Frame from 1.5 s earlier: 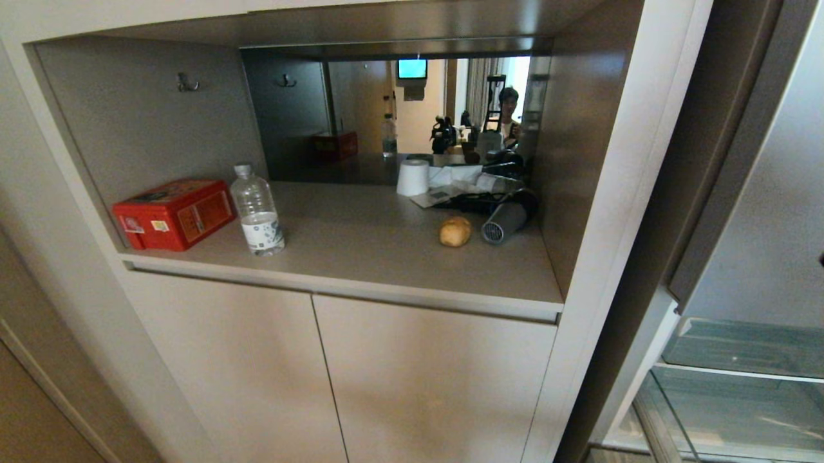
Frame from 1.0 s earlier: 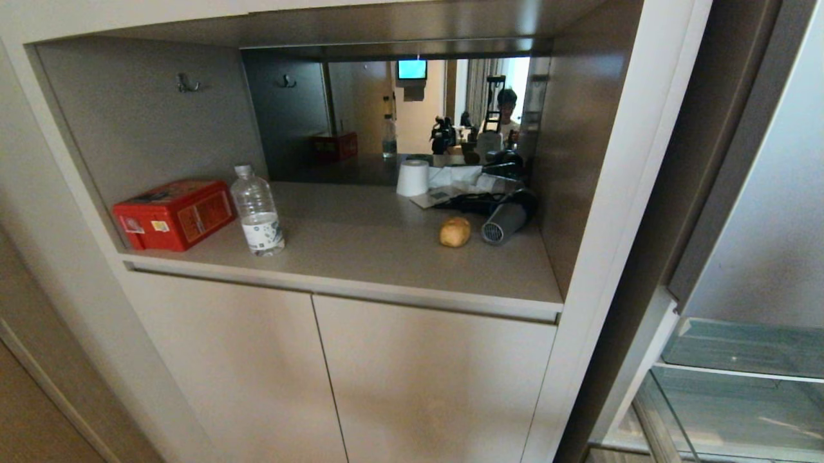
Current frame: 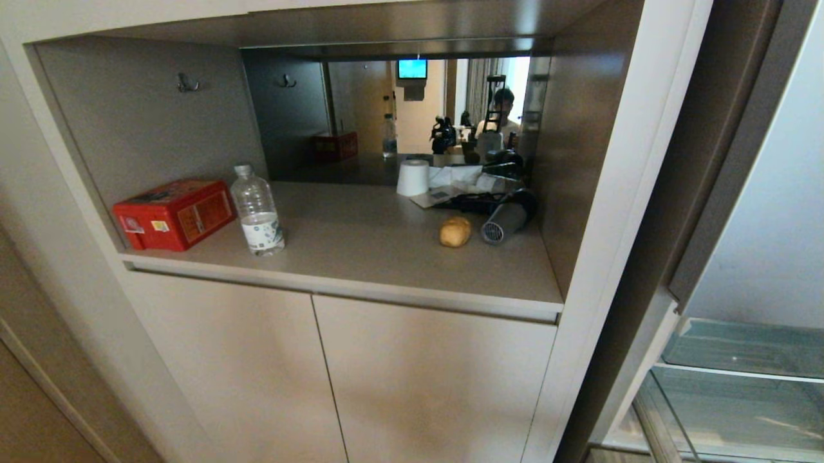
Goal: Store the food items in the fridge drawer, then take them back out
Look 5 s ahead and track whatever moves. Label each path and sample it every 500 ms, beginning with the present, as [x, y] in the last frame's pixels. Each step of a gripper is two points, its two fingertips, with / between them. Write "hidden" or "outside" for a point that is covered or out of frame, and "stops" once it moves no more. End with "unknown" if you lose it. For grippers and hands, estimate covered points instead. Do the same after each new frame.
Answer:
green bell pepper: hidden hidden [709, 372] [620, 339] [587, 329] [588, 330] [588, 330] [588, 331] [587, 334] [589, 330] [595, 319]

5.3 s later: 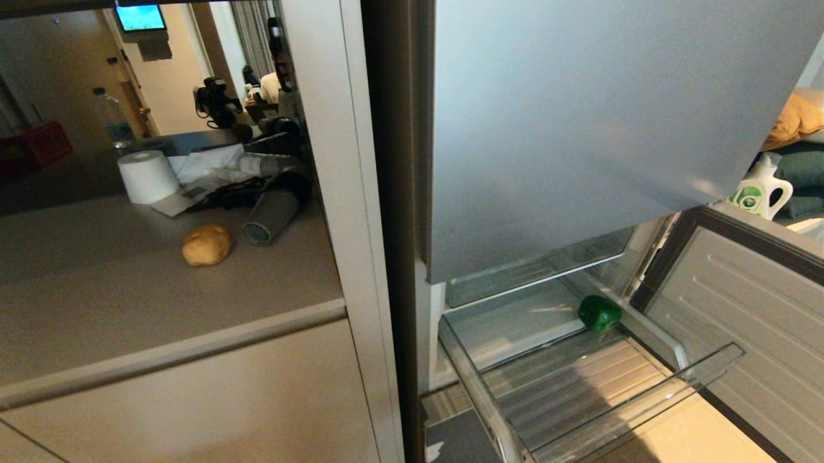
green bell pepper: [599, 313] [608, 326] [620, 342] stops
robot's right gripper: outside outside outside outside outside [776, 365]/[778, 366] [738, 370]/[740, 371] [717, 367]/[719, 367] [672, 348]/[705, 349] [638, 340]/[681, 340] [622, 341]/[668, 340]

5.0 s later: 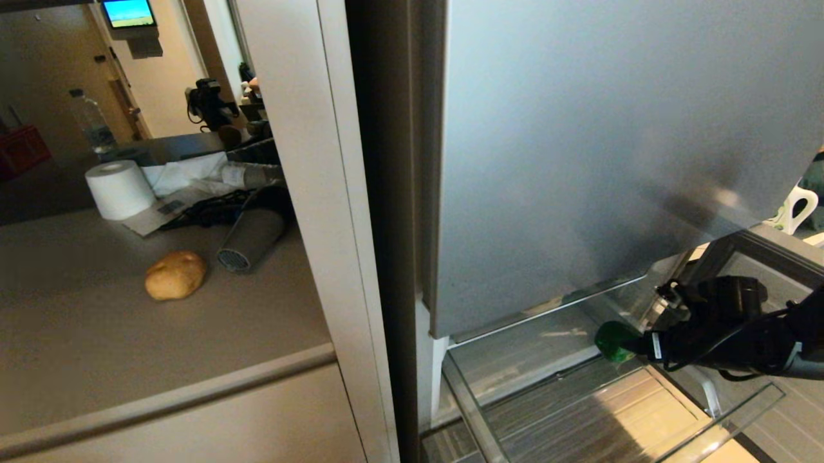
robot's right gripper: [622, 341]/[668, 340] [615, 338]/[660, 338] [607, 337]/[652, 336] [603, 336]/[647, 335] [603, 346]/[648, 344] [597, 331]/[641, 328] [595, 338]/[638, 334] [599, 333]/[643, 328] [594, 340]/[636, 336] [593, 344]/[635, 340] [593, 347]/[634, 343]

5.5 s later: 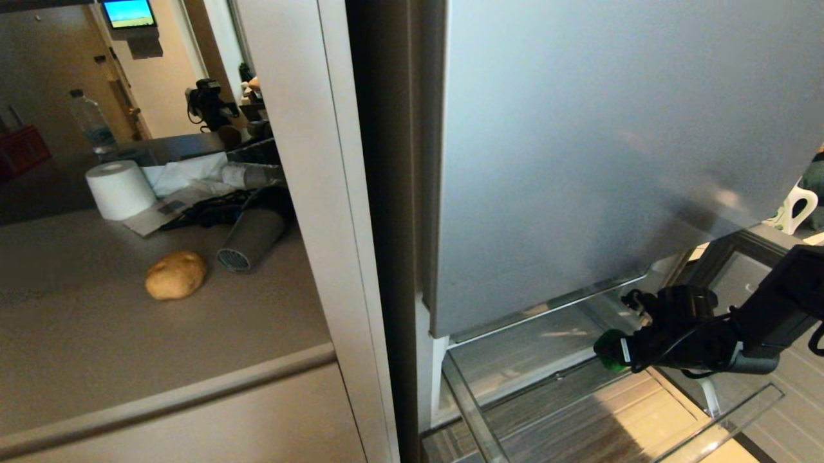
green bell pepper: [617, 350] [625, 351] [649, 357] [703, 371] [776, 404] hidden hidden hidden hidden hidden hidden
robot's right gripper: [598, 347]/[630, 344] [608, 346]/[642, 343] [628, 351]/[666, 346] [673, 365]/[720, 358] [753, 391]/[819, 381] outside outside outside outside stops

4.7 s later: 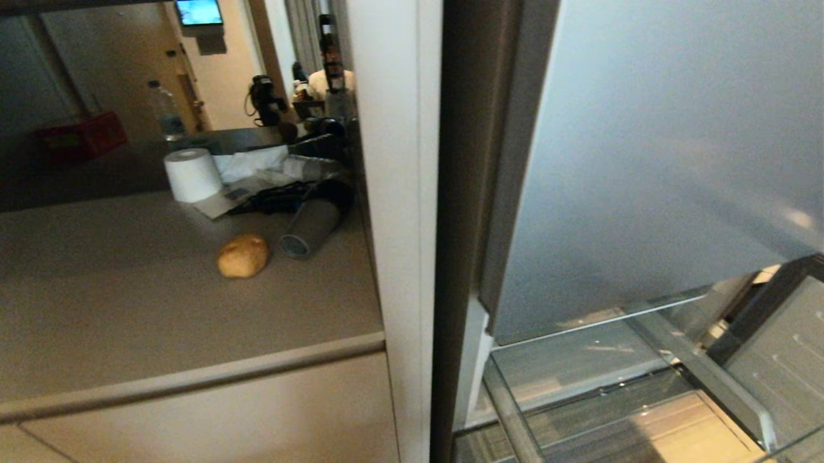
green bell pepper: hidden hidden hidden hidden hidden hidden hidden [597, 333] [532, 302] [466, 271] [454, 261]
robot's right gripper: outside outside outside outside outside outside [777, 368]/[775, 314] [539, 336]/[558, 294] [468, 287]/[506, 259] [428, 267]/[474, 245] [429, 246]/[474, 233]

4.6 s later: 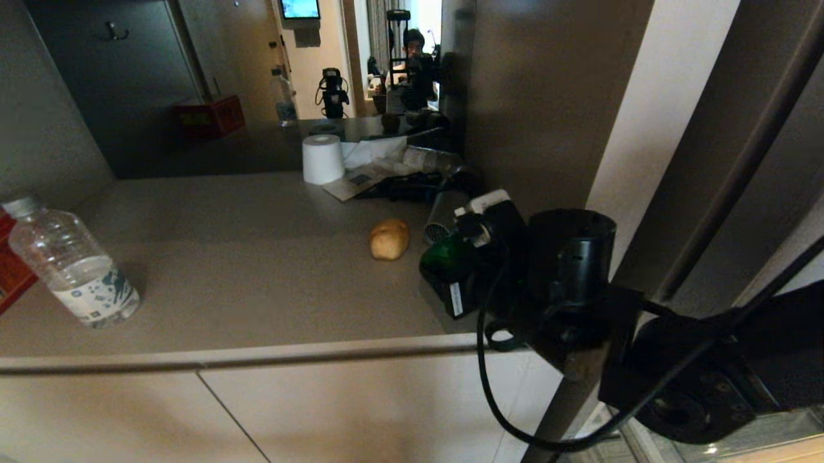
robot's right gripper: [427, 261]/[474, 241] [430, 245]/[476, 232] [429, 246]/[485, 230] [429, 243]/[489, 226] [426, 245]/[487, 228] [424, 230]/[486, 215] [423, 204]/[492, 190] [445, 244]/[490, 226] [679, 219]/[681, 218] outside outside

